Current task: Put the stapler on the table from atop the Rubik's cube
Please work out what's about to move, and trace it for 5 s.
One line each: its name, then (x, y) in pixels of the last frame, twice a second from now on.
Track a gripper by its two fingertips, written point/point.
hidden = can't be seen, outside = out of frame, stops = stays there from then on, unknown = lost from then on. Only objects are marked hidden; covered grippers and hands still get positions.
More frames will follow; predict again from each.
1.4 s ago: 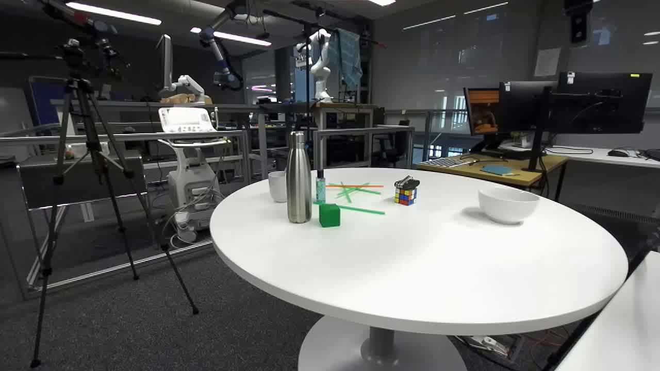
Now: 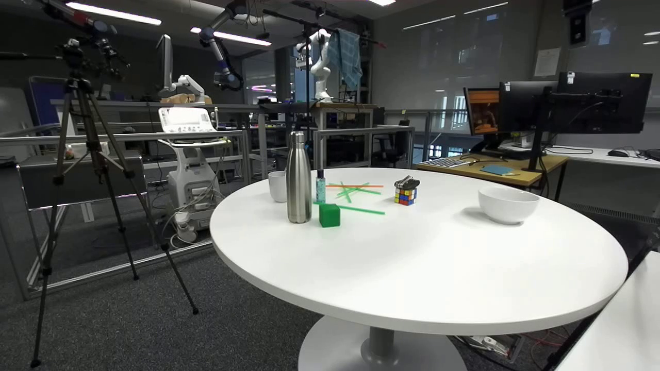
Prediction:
gripper: (578, 43)/(576, 49) (531, 73)/(524, 83) (489, 97)/(482, 108) (465, 115)/(461, 127) (453, 121)/(452, 132) (453, 128)/(453, 138) (440, 136)/(441, 145) (429, 145)/(433, 152) (423, 147)/(430, 154) (419, 151)/(430, 157) (414, 152)/(428, 156)

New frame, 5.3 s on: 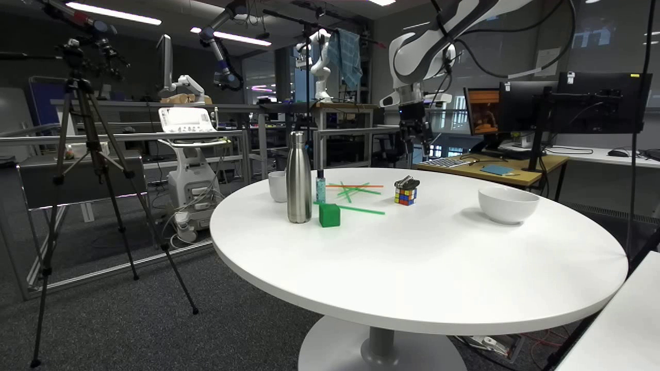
gripper: (410, 153)/(426, 157) (410, 154)/(425, 157) (410, 154)/(425, 157) (410, 156)/(425, 159) (408, 162)/(425, 165) (403, 165)/(421, 168) (399, 169)/(417, 171) (397, 170)/(415, 173) stops

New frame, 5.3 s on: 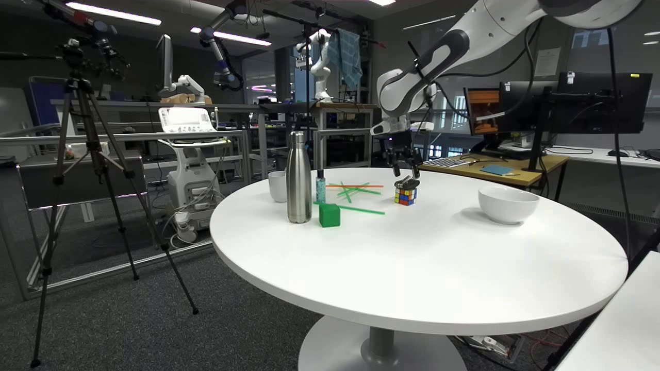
small black stapler: (407, 183) (407, 183) (407, 183) (407, 183) (408, 183) (409, 183) (409, 183) (409, 183) (407, 179) (403, 176) (395, 176)
gripper: (398, 176)/(416, 179) (399, 180)/(417, 183) (400, 180)/(418, 183) (400, 181)/(418, 183) (404, 184)/(415, 185) (405, 184)/(414, 186) (405, 184)/(414, 185) (405, 183)/(414, 184) (403, 179)/(412, 180) (400, 177)/(409, 178) (391, 176)/(400, 177)

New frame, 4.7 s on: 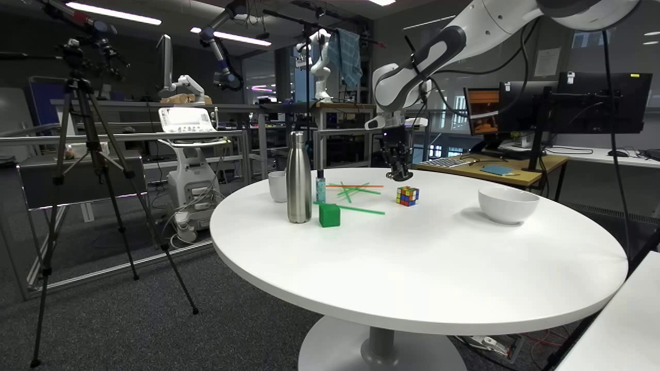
small black stapler: (399, 175) (392, 176) (390, 178) (392, 183) (397, 188) (400, 194) (403, 197) (405, 201) (408, 204) (410, 208) (413, 212)
gripper: (396, 176)/(405, 177) (388, 176)/(397, 178) (384, 179)/(394, 180) (388, 183)/(398, 184) (392, 189)/(402, 189) (396, 195)/(406, 195) (399, 199)/(410, 199) (401, 202)/(412, 202) (403, 206)/(414, 206) (406, 208)/(417, 207) (408, 214)/(420, 213)

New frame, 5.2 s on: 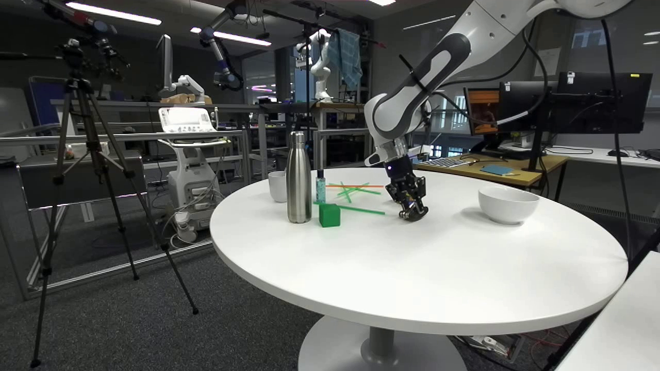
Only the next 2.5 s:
gripper: (409, 214)/(420, 213) (405, 212)/(427, 210) (403, 206)/(426, 203) (401, 183)/(423, 182) (402, 151)/(423, 153) (401, 145)/(421, 147)

